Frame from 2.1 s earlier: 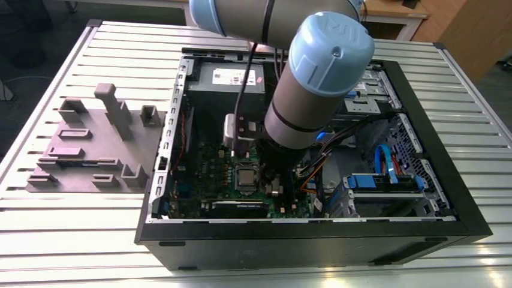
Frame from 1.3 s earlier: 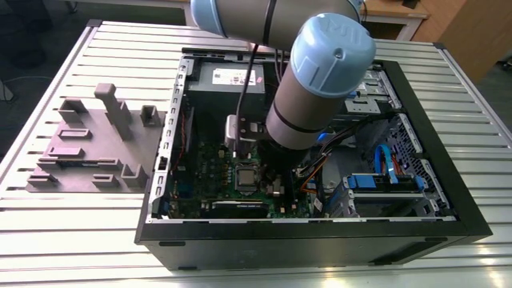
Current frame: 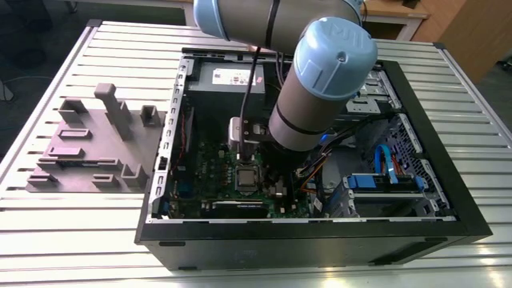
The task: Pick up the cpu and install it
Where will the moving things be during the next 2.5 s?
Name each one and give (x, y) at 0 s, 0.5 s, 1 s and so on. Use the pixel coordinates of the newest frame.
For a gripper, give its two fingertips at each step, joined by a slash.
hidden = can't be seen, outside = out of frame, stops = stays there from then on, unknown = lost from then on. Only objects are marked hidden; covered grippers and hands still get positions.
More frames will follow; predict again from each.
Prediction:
gripper: (265, 189)/(265, 190) (265, 189)/(265, 189) (266, 184)/(266, 185) (267, 179)/(267, 179) stops

